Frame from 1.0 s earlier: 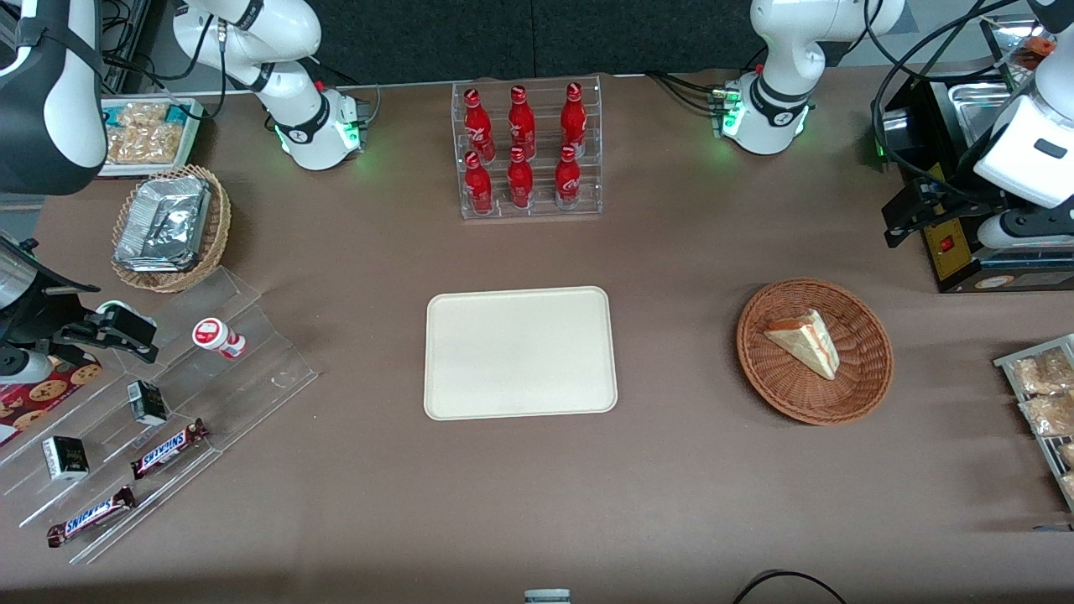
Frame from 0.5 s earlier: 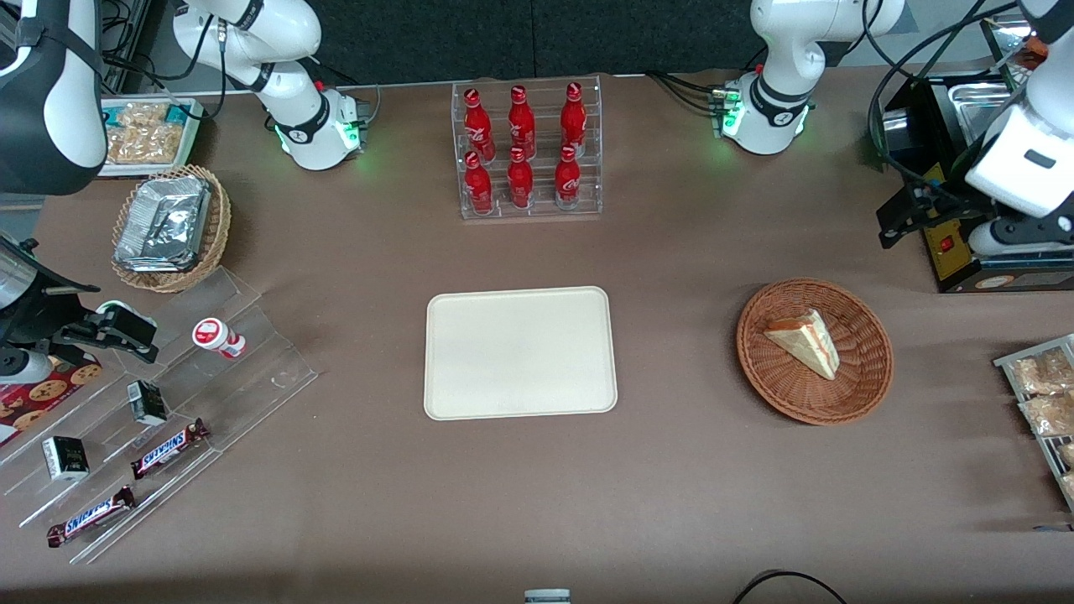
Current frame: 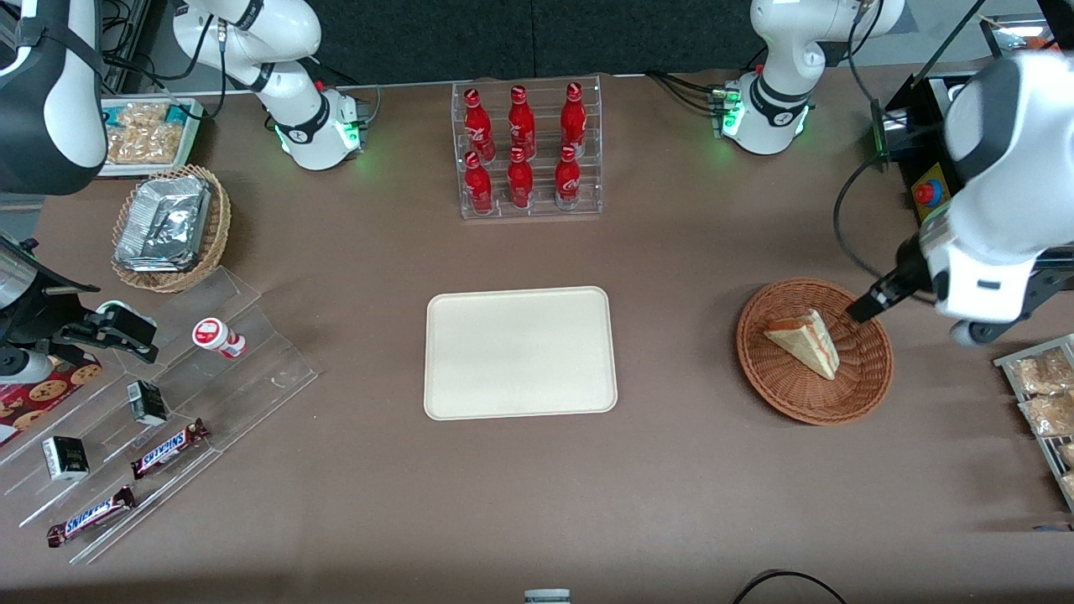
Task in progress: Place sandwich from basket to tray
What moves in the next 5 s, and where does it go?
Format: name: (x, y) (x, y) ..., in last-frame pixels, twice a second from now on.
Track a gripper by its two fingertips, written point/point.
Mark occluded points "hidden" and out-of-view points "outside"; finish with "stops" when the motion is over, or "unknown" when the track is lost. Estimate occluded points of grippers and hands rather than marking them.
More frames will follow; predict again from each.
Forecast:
triangular sandwich: (805, 342) (805, 342) (805, 342) (806, 343) (807, 348) (803, 353) (747, 353) (632, 346) (570, 354) (533, 358) (519, 359)
gripper: (853, 314)/(899, 279) (823, 344)/(853, 306) (820, 347)/(844, 309) (802, 357)/(822, 319) (797, 350)/(811, 327) (805, 353)/(814, 340) (738, 343)/(747, 336) (621, 327)/(631, 322) (554, 340)/(565, 338) (533, 344)/(543, 344) (519, 347)/(529, 347)

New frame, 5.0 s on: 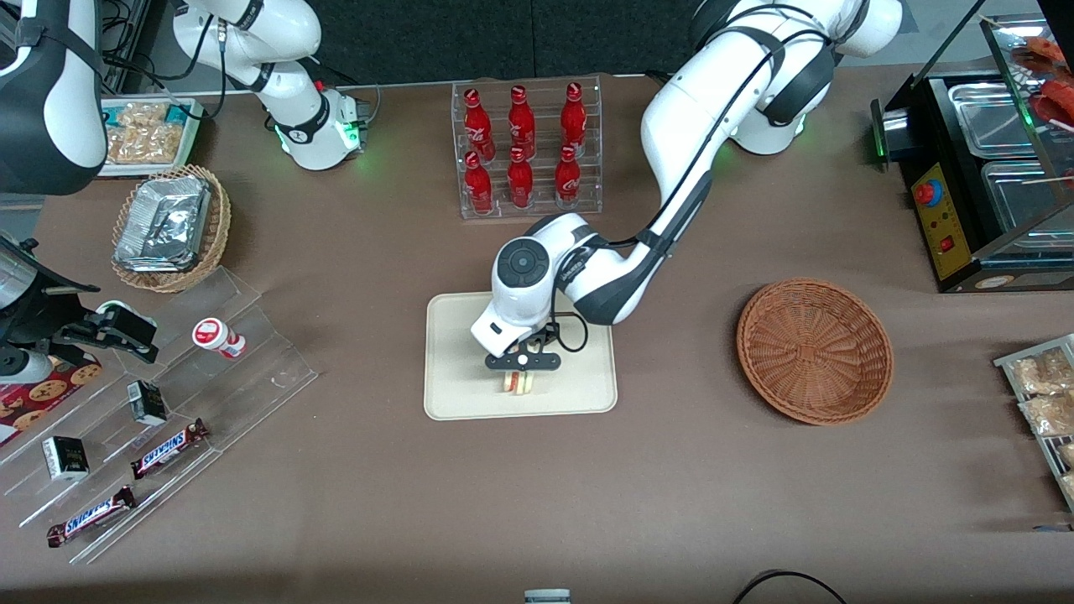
gripper: (519, 347)/(528, 347) (510, 349)/(532, 349) (501, 359)/(546, 355) (553, 362)/(605, 356) (661, 337)/(713, 336) (796, 295)/(852, 300) (851, 253)/(915, 257) (868, 249)/(935, 251) (877, 247)/(945, 247) (874, 238)/(944, 239) (884, 220)/(955, 220)

